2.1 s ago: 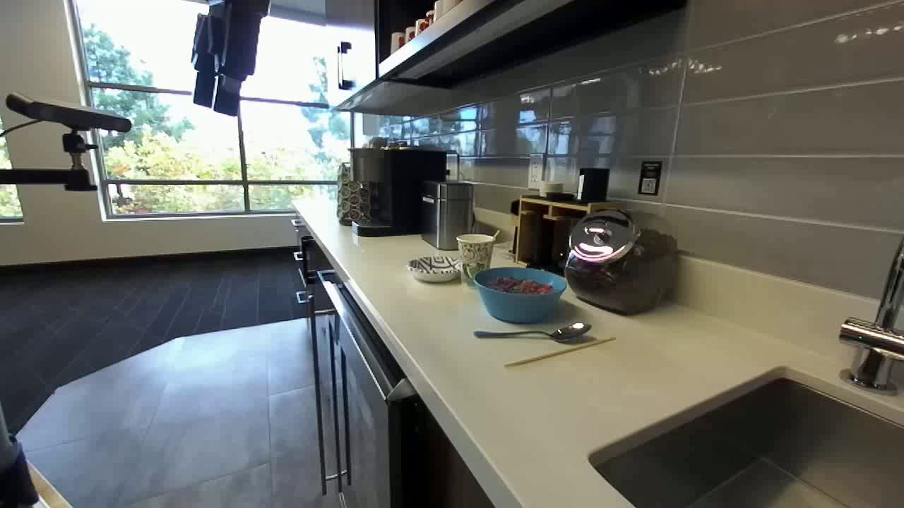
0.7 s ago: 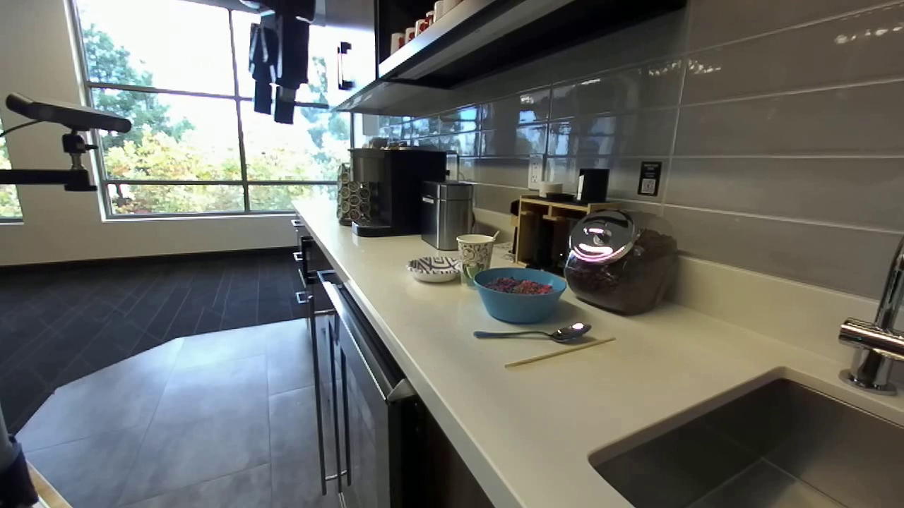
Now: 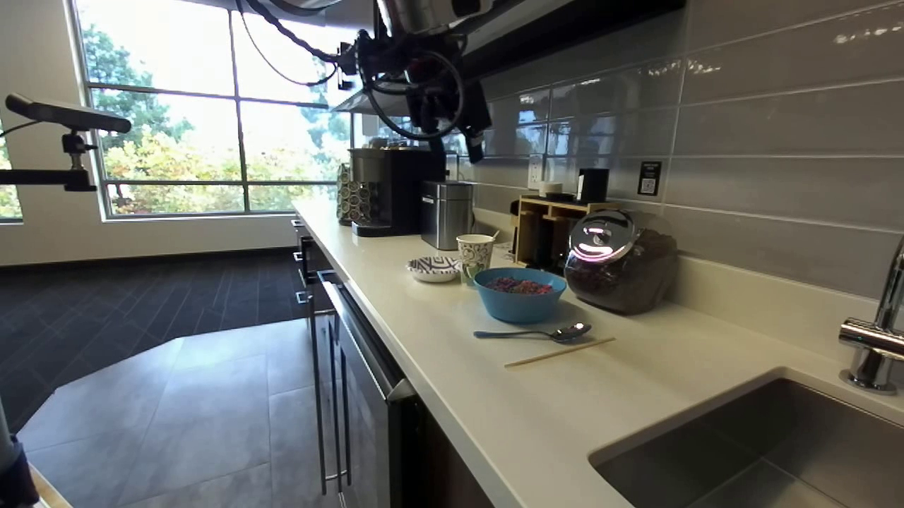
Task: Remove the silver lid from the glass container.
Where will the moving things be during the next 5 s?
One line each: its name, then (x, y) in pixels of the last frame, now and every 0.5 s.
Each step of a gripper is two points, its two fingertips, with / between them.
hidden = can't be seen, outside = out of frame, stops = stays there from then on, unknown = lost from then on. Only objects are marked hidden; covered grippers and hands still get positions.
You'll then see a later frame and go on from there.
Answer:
gripper: (478, 161)/(441, 155) (561, 157)/(520, 152) (589, 162)/(547, 156) (588, 173)/(548, 166) (597, 201)/(559, 192) (610, 209)/(571, 202) (614, 222)/(576, 214) (619, 225)/(580, 218) (610, 229)/(586, 225) stops

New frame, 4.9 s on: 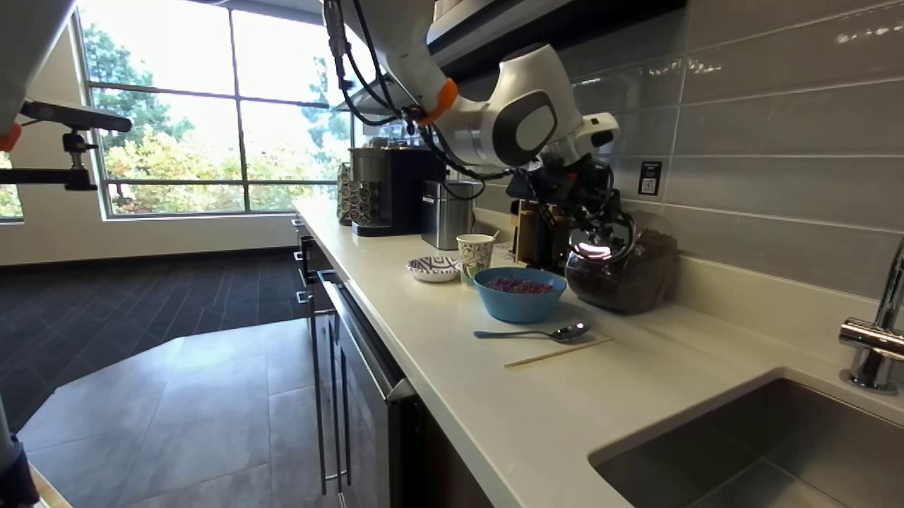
silver lid: (603, 236) (603, 236) (601, 236) (599, 233) (596, 223) (551, 230) (525, 231) (517, 246) (517, 253) (529, 246) (579, 257)
gripper: (609, 233)/(586, 228) (607, 231)/(588, 228) (608, 231)/(589, 227) (607, 227)/(588, 224) (604, 208)/(585, 206) (567, 216)/(549, 213) (532, 218)/(515, 214) (527, 236)/(511, 230) (527, 245)/(513, 239) (536, 233)/(521, 228) (588, 242)/(574, 235)

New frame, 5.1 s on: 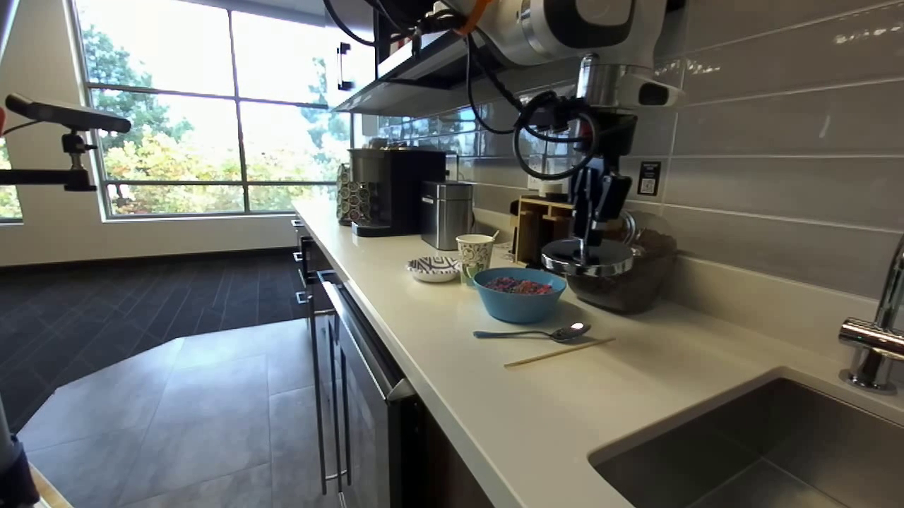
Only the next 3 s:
silver lid: (586, 258) (626, 303) (634, 352) (630, 368) stops
gripper: (594, 245)/(581, 237) (632, 291)/(621, 278) (642, 345)/(633, 329) (636, 361)/(627, 344) (634, 360)/(624, 341) (643, 329)/(616, 300) (609, 233)/(567, 222)

